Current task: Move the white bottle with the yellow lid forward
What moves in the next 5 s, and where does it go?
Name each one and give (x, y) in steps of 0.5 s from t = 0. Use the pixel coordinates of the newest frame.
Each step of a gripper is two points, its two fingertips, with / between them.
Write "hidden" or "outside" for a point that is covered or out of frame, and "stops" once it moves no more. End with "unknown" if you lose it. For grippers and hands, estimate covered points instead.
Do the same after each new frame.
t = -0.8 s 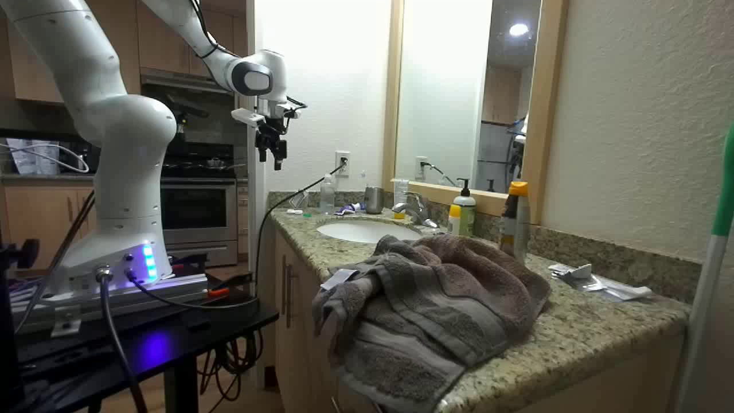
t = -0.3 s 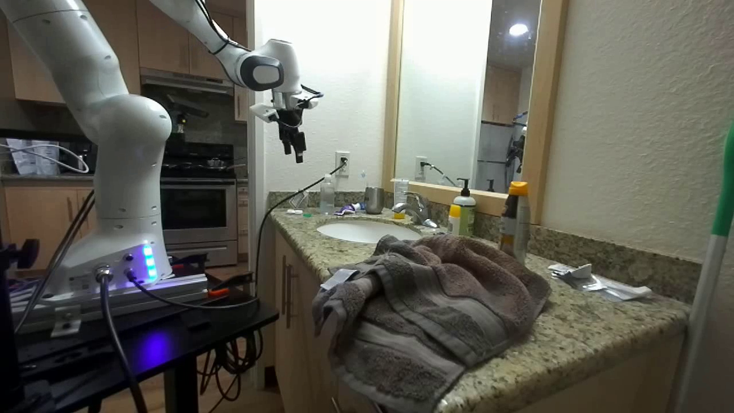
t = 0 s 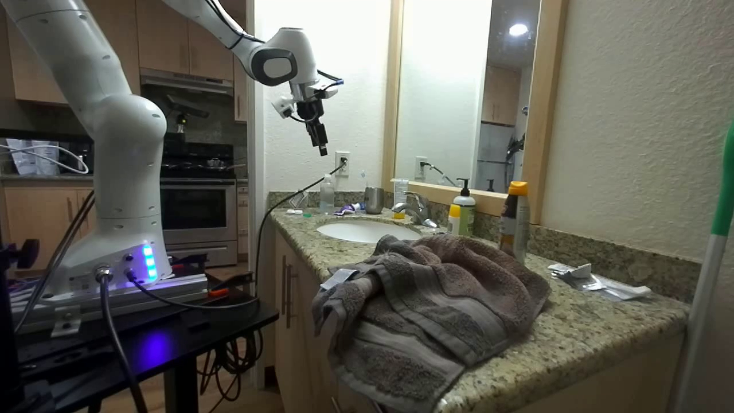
gripper: (324, 154)/(316, 146) (336, 157)/(330, 149) (386, 166)/(386, 156) (402, 164)/(407, 152) (424, 168)/(440, 158) (430, 168)/(450, 159) (432, 192)/(459, 184) (433, 199)/(462, 191) (441, 210)/(469, 202) stops

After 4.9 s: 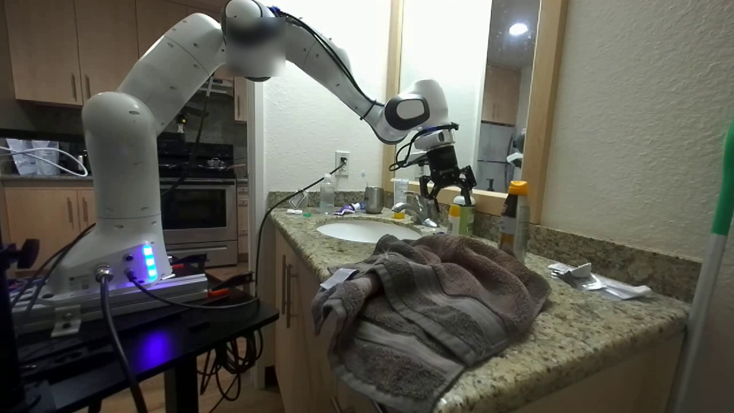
white bottle with yellow lid: (454, 226) (456, 226) (456, 224) (445, 211) (413, 193) (385, 199) (366, 212) (347, 219) (338, 214) (335, 217) (336, 222)
gripper: (439, 213)/(467, 205) (444, 215)/(463, 210) (450, 215)/(458, 213) (442, 197)/(449, 195) (411, 178)/(418, 178) (381, 185)/(388, 186) (377, 189)/(384, 191) (343, 209)/(349, 211) (335, 194)/(342, 195) (332, 203)/(339, 202) (333, 209)/(340, 209)

